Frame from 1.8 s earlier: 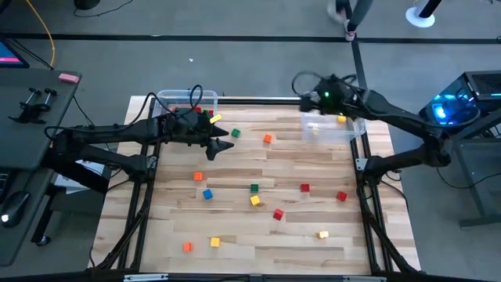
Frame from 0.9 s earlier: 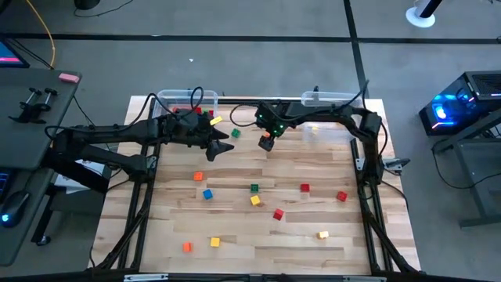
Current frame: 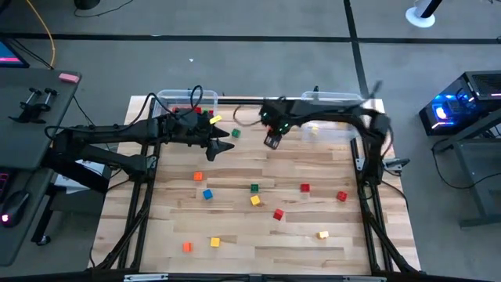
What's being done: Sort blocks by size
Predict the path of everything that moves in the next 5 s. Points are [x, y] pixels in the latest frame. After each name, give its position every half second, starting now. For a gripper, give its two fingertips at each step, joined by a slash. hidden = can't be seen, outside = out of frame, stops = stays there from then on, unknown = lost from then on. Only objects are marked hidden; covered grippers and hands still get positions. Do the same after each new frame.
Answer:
small blue cube: [207, 194] [207, 194] [207, 194] [207, 194] [207, 194] hidden hidden [262, 139] [301, 123] [308, 115] [309, 125]
robot's left gripper: [229, 135]/[234, 145] [228, 127]/[233, 137] [230, 127]/[234, 137] [202, 162]/[206, 174] [201, 182]/[205, 195] [204, 189]/[208, 202] [213, 184]/[215, 188] [263, 127]/[264, 131] [306, 118]/[308, 123] [309, 101]/[316, 116] [253, 107]/[260, 117]
robot's right gripper: [272, 136]/[275, 131] [311, 108]/[317, 104] [330, 115]/[343, 112] [307, 103]/[323, 99] [303, 104]/[319, 99] [303, 104]/[319, 99] [296, 106]/[308, 101] [308, 88]/[313, 82] [304, 79]/[313, 73] [302, 78]/[311, 72] [300, 83]/[309, 74]

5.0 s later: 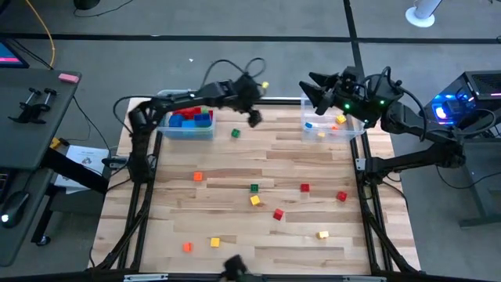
small green cube: [236, 133] hidden hidden hidden [287, 105] hidden hidden [307, 118] stops
robot's left gripper: [253, 107]/[260, 117] [236, 124]/[236, 134] [236, 127]/[233, 137] [235, 130]/[233, 138] [273, 112]/[274, 116] [313, 106]/[315, 110] [316, 95]/[323, 108] [277, 126]/[280, 138] [237, 157]/[239, 167] [228, 155]/[229, 168] [228, 153]/[229, 165]
robot's right gripper: [300, 83]/[309, 74] [291, 89]/[300, 80] [283, 94]/[292, 85] [283, 94]/[292, 85] [297, 81]/[304, 70] [299, 78]/[305, 67] [299, 78]/[305, 67] [303, 83]/[307, 70] [295, 152]/[301, 140] [318, 204]/[323, 187] [302, 197]/[302, 180]

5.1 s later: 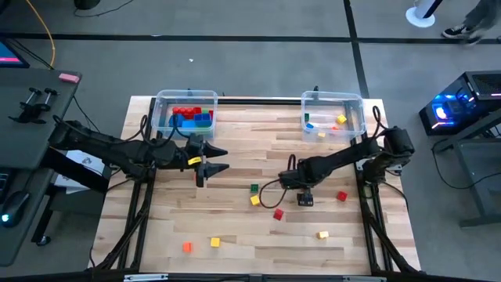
small orange cube: [334, 128] [334, 128] hidden hidden [334, 128] hidden [344, 138] [344, 138] [344, 138] hidden [344, 138]
robot's left gripper: [228, 153]/[229, 165] [228, 154]/[229, 166] [227, 154]/[229, 166] [227, 154]/[229, 166] [227, 154]/[229, 166] [228, 161]/[227, 173] [229, 159]/[227, 171] [229, 156]/[226, 168] [229, 158]/[226, 171] [238, 160]/[237, 172] [263, 163]/[265, 171]
robot's right gripper: [302, 195]/[302, 179] [302, 193]/[302, 186] [300, 139]/[304, 134] [330, 111]/[338, 110] [292, 109]/[306, 106] [265, 202]/[274, 187] [251, 205]/[268, 197] [249, 202]/[262, 197] [275, 193]/[281, 189] [316, 157]/[323, 157] [338, 112]/[345, 113]

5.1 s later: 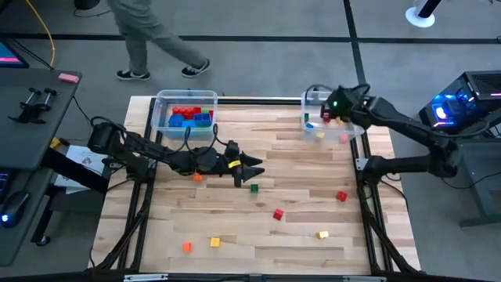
small green cube: [254, 188] [254, 188] [254, 188] [254, 188] [254, 188] hidden hidden hidden hidden [329, 137] [329, 137]
robot's left gripper: [263, 162]/[265, 170] [261, 150]/[263, 157] [248, 128]/[246, 136] [245, 131]/[243, 140] [246, 133]/[244, 141] [246, 133]/[244, 141] [248, 140]/[248, 149] [268, 171]/[269, 176] [268, 170]/[267, 177] [267, 165]/[266, 170] [263, 174]/[261, 179]
robot's right gripper: [334, 110]/[345, 110] [299, 122]/[308, 115] [266, 190]/[268, 174] [256, 198]/[256, 182] [253, 195]/[254, 182] [258, 185]/[259, 178] [325, 116]/[331, 112] [334, 113]/[341, 112] [318, 128]/[330, 123] [289, 204]/[293, 189] [286, 228]/[278, 212]

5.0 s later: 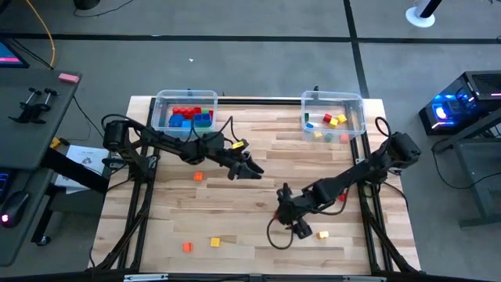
small red cube: [278, 214] [278, 214] hidden hidden hidden hidden [321, 125] hidden hidden hidden hidden
small orange cube: [198, 176] [198, 176] [198, 176] [198, 176] [198, 176] [198, 176] [198, 176] hidden hidden hidden [301, 124]
robot's left gripper: [263, 174]/[261, 179] [264, 179]/[263, 184] [265, 178]/[264, 183] [265, 170]/[264, 175] [265, 170]/[263, 174] [259, 172]/[257, 180] [215, 147]/[219, 156] [187, 175]/[199, 178] [189, 176]/[202, 178] [210, 172]/[214, 173] [279, 146]/[282, 150]
robot's right gripper: [286, 228]/[278, 212] [285, 221]/[273, 210] [282, 220]/[275, 214] [295, 197]/[292, 191] [330, 123]/[336, 120] [326, 114]/[337, 111] [313, 106]/[322, 102] [292, 133]/[302, 126] [289, 133]/[299, 125] [292, 138]/[298, 131] [298, 126]/[294, 113]

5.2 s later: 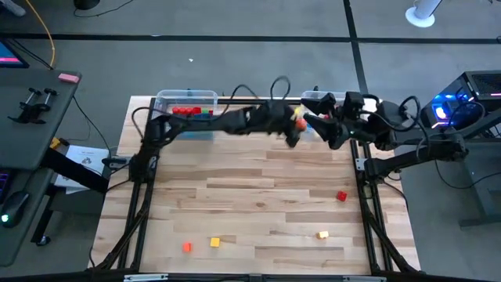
small orange cube: [301, 124] [306, 132] [307, 134] [307, 134] [307, 134] [307, 134] [307, 134] [307, 134] [307, 134] [307, 134] hidden
robot's left gripper: [299, 125]/[301, 129] [311, 104]/[317, 110] [289, 125]/[295, 137] [259, 170]/[264, 177] [252, 160]/[256, 168] [252, 162]/[256, 170] [252, 166]/[256, 174] [247, 153]/[248, 162] [242, 165]/[242, 176] [221, 198]/[224, 208] [171, 237]/[178, 250]
robot's right gripper: [304, 116]/[301, 101] [304, 111]/[303, 97] [304, 111]/[302, 98] [294, 172]/[299, 160] [342, 206]/[349, 191] [338, 205]/[345, 192] [333, 203]/[336, 197] [311, 130]/[316, 125] [333, 103]/[347, 100] [286, 126]/[298, 118] [285, 130]/[296, 119]

